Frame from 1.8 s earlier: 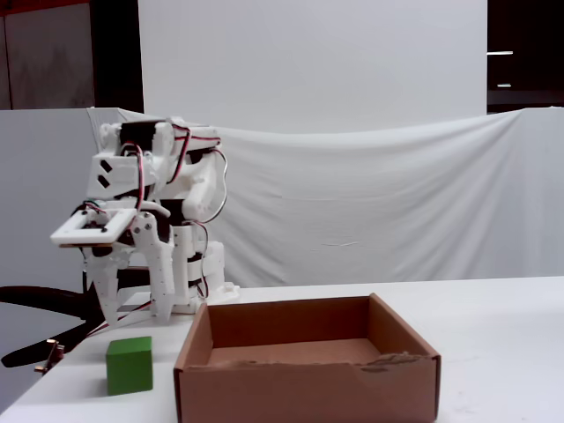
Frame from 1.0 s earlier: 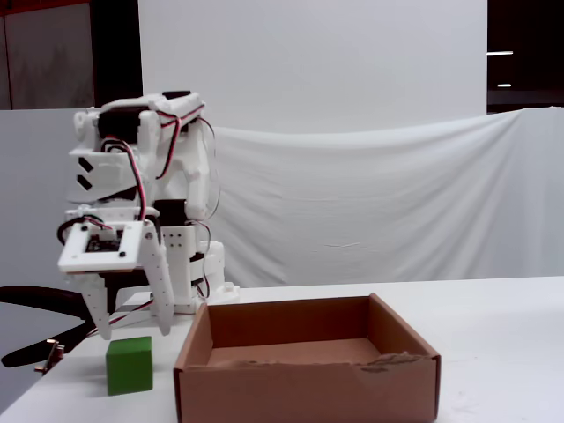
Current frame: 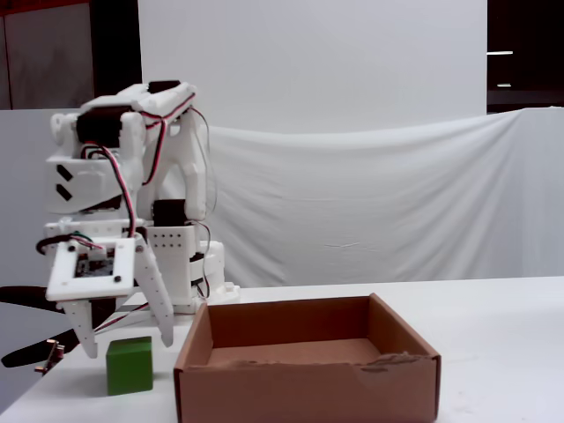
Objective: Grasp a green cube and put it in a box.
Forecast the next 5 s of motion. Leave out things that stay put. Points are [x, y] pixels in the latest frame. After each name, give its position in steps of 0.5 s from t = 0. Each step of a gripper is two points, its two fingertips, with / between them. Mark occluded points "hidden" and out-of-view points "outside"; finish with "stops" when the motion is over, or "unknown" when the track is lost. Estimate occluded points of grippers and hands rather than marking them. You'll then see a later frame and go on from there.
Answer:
green cube: [130, 366] [130, 366] [125, 366] [120, 367] [121, 341] [160, 282] [225, 281] [248, 309] [251, 325] [251, 333] [251, 341]
white robot gripper: [93, 357]/[168, 345] [96, 375]/[170, 361] [97, 376]/[158, 365] [97, 376]/[149, 368] [97, 350]/[151, 344] [137, 296]/[187, 294] [201, 296]/[245, 286] [224, 321]/[265, 304] [229, 337]/[268, 317] [229, 345]/[268, 325] [230, 353]/[269, 333]

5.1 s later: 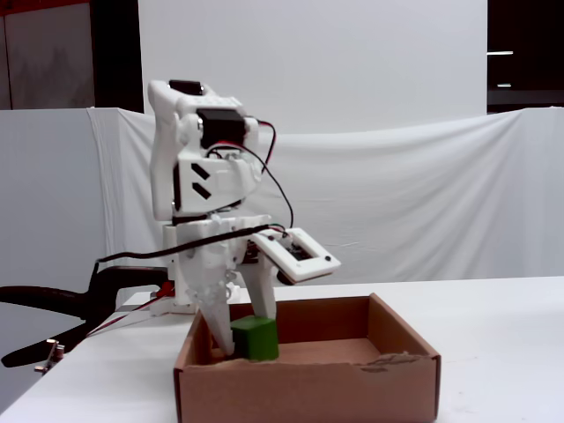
white robot gripper: [230, 354]/[269, 335] [231, 360]/[271, 339] [220, 352]/[265, 334] [157, 303]/[211, 294] [142, 299]/[190, 294] [133, 320]/[178, 317] [127, 325]/[169, 323] [123, 325]/[163, 323] stops

